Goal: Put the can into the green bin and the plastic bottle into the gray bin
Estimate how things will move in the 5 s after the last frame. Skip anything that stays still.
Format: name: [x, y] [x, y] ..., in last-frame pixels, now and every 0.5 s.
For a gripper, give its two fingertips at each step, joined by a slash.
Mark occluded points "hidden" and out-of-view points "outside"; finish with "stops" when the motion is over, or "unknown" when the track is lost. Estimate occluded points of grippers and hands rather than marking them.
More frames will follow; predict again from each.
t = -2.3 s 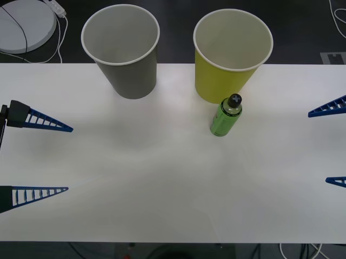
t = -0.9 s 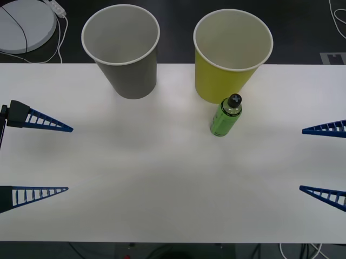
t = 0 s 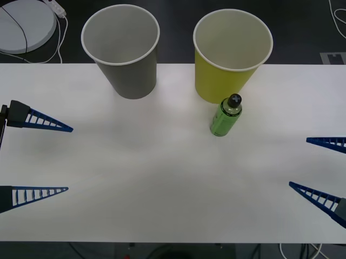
robot's right gripper: [292, 183]/[308, 142] [290, 177]/[314, 145] [295, 173]/[323, 147] [290, 176]/[319, 151] [276, 165]/[306, 143] [261, 157]/[291, 136] [252, 151]/[281, 131] [242, 142]/[270, 123] [232, 136]/[259, 117] [222, 131]/[248, 112] [213, 126]/[238, 107]

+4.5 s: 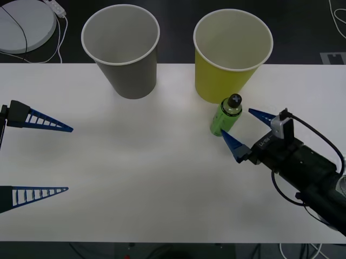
green plastic bottle with black cap: [226, 116] [226, 116] [226, 117] [225, 117] [225, 118] [229, 120] [232, 121] [237, 122] [245, 122] [249, 119] [249, 114]
robot's right gripper: [221, 131]/[248, 112] [212, 126]/[238, 107] [207, 122]/[232, 103] [209, 119]/[228, 105] [215, 113]/[221, 109] [216, 112]/[221, 108] [220, 116]/[225, 111] [224, 118]/[229, 113] [233, 118]/[238, 112] [236, 114]/[241, 108] [235, 110]/[240, 104]

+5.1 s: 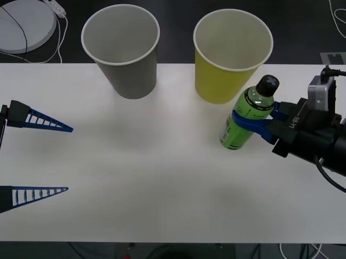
green plastic bottle with black cap: [249, 113] [251, 106] [254, 99] [256, 86] [255, 77] [251, 68] [244, 59] [231, 47] [212, 35] [194, 24] [179, 17]
robot's right gripper: [235, 109]/[240, 103] [236, 101]/[241, 95] [239, 93]/[244, 88] [240, 81]/[245, 76] [241, 73]/[245, 68] [236, 64]/[241, 59] [224, 56]/[229, 50] [218, 44]/[223, 39] [196, 33]/[202, 28] [175, 18]/[181, 13] [160, 9]/[166, 5]

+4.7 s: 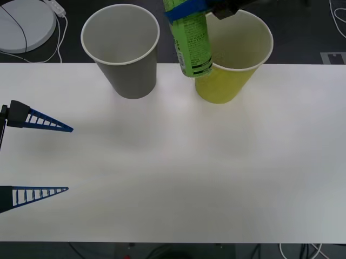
green plastic bottle with black cap: [187, 21] [172, 14] [159, 11] [147, 8] [139, 6] [133, 5] [128, 4] [125, 11] [121, 18] [120, 33] [121, 51]
robot's right gripper: [168, 14]/[174, 10] [152, 4]/[159, 0] outside outside outside outside outside outside outside outside outside

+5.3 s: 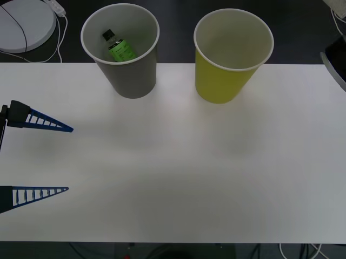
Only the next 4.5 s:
robot's right gripper: outside outside [134, 18]/outside [177, 42]/[189, 7] [229, 77]/[231, 32] [268, 108]/[264, 58] [308, 142]/[296, 89] [321, 174]/[303, 118] [314, 194]/[299, 134] [309, 198]/[297, 138]

